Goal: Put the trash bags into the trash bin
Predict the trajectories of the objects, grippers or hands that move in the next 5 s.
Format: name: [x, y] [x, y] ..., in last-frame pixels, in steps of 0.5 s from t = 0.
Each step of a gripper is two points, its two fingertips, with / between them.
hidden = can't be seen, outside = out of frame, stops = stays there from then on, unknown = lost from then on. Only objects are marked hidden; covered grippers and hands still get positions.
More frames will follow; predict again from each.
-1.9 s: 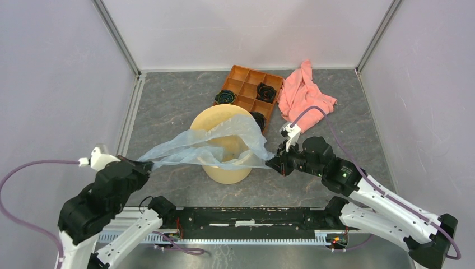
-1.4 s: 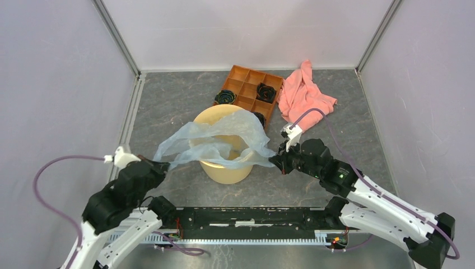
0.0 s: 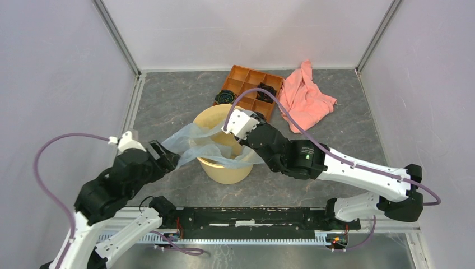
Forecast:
translucent blue trash bag: [217, 143] [226, 139] [226, 137] [224, 132] [226, 131] [229, 132] [231, 131] [232, 135] stops
robot's left gripper: [161, 165]/[178, 155] [167, 146]/[189, 138] [170, 141]/[189, 136] [174, 128]/[174, 128] [174, 129]/[174, 129] [184, 148]/[184, 148] [165, 154]/[180, 143] [171, 149]/[183, 135] [186, 139]/[193, 131] [191, 143]/[198, 135] [196, 137]/[198, 135]
robot's right gripper: [250, 128]/[257, 121] [258, 106]/[258, 106] [254, 101]/[254, 101] [256, 97]/[256, 97] [251, 97]/[251, 97] [256, 114]/[262, 109] [276, 104]/[298, 95] [262, 121]/[280, 111] [259, 121]/[275, 110] [256, 120]/[271, 109] [256, 122]/[270, 112]

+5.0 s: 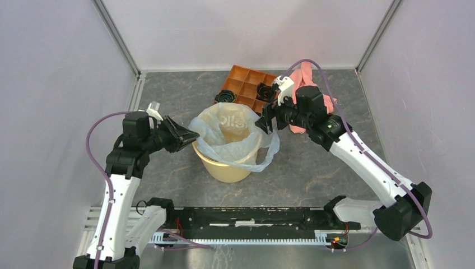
translucent blue trash bag: [234, 137] [232, 137] [231, 138] [229, 138] [224, 133] [222, 131] [221, 132] [222, 132] [226, 133] [224, 134] [217, 135]
yellow trash bin: [226, 143] [229, 144] [232, 146] [235, 148] [232, 143] [231, 140] [231, 140] [230, 140] [227, 138] [220, 137] [214, 139]
robot's left gripper: [197, 137]/[198, 135] [198, 138]/[198, 138] [193, 154]/[193, 154] [206, 167]/[206, 167] [202, 160]/[203, 159] [187, 167]/[197, 156] [169, 134]/[186, 125] [186, 125]/[198, 120] [193, 126]/[196, 125] [190, 127]/[192, 126] [176, 134]/[178, 133]
robot's right gripper: [256, 122]/[270, 112] [258, 123]/[269, 114] [261, 119]/[263, 118] [257, 120]/[260, 118] [237, 111]/[246, 104] [259, 109]/[279, 96] [245, 131]/[261, 126] [239, 135]/[250, 132] [260, 145]/[260, 145] [267, 156]/[267, 156] [251, 156]/[251, 156]

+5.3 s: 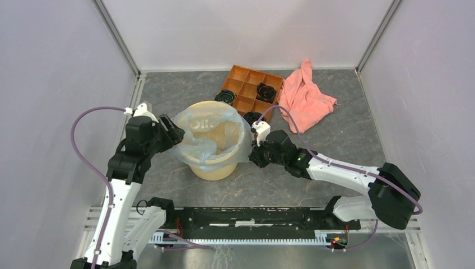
robot's left gripper: [169, 138]/[182, 131] [157, 140]/[176, 130] [180, 120]/[196, 114] [211, 122]/[219, 120] [203, 118]/[211, 116] [197, 118]/[208, 114] [194, 115]/[204, 112] [196, 112]/[209, 107] [206, 114]/[213, 112] [199, 114]/[213, 109] [170, 143]/[186, 136]
robot's right gripper: [249, 157]/[250, 157] [249, 152]/[255, 147] [251, 154]/[266, 141] [250, 134]/[265, 119] [208, 153]/[213, 146] [206, 156]/[214, 143] [201, 158]/[205, 150] [199, 142]/[206, 131] [203, 143]/[208, 136] [204, 150]/[211, 141] [224, 128]/[239, 112]

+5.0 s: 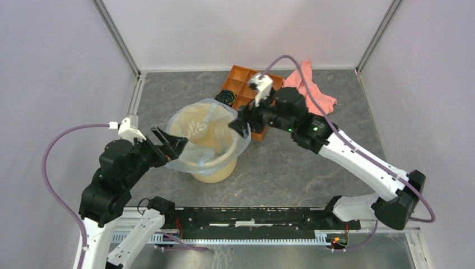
translucent blue trash bag: [207, 137] [206, 137] [203, 137] [197, 134] [184, 130] [163, 121] [158, 119] [158, 119] [152, 107] [149, 89] [149, 83]
yellow trash bin: [209, 143] [207, 142] [206, 139] [200, 138] [186, 135] [165, 126] [160, 123] [160, 123] [155, 111] [152, 94] [152, 88]
robot's left gripper: [169, 145]/[186, 138] [180, 157]/[195, 147] [173, 153]/[188, 142] [149, 153]/[166, 142] [142, 151]/[158, 140] [138, 153]/[153, 142] [136, 152]/[154, 142] [137, 149]/[154, 139] [137, 148]/[155, 138] [141, 145]/[159, 135] [144, 140]/[162, 130]
robot's right gripper: [228, 125]/[244, 110] [234, 145]/[247, 140] [226, 144]/[239, 139] [222, 147]/[235, 142] [205, 133]/[216, 134] [174, 103]/[191, 106] [193, 129]/[211, 117] [179, 166]/[198, 156] [161, 142]/[181, 138] [173, 111]/[191, 110] [203, 108]/[224, 98]

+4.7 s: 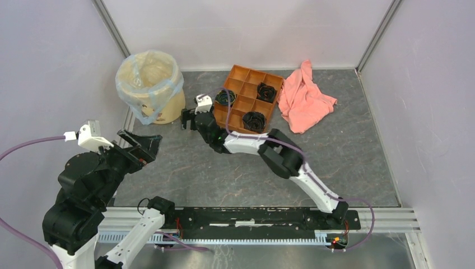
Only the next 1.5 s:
robot's left gripper: [142, 145]/[160, 135] [143, 132]/[161, 123] [149, 115]/[168, 107] [150, 113]/[169, 105]
robot's right gripper: [181, 116]/[199, 111] [234, 111]/[257, 99] [290, 112]/[317, 100] [291, 111]/[319, 100]

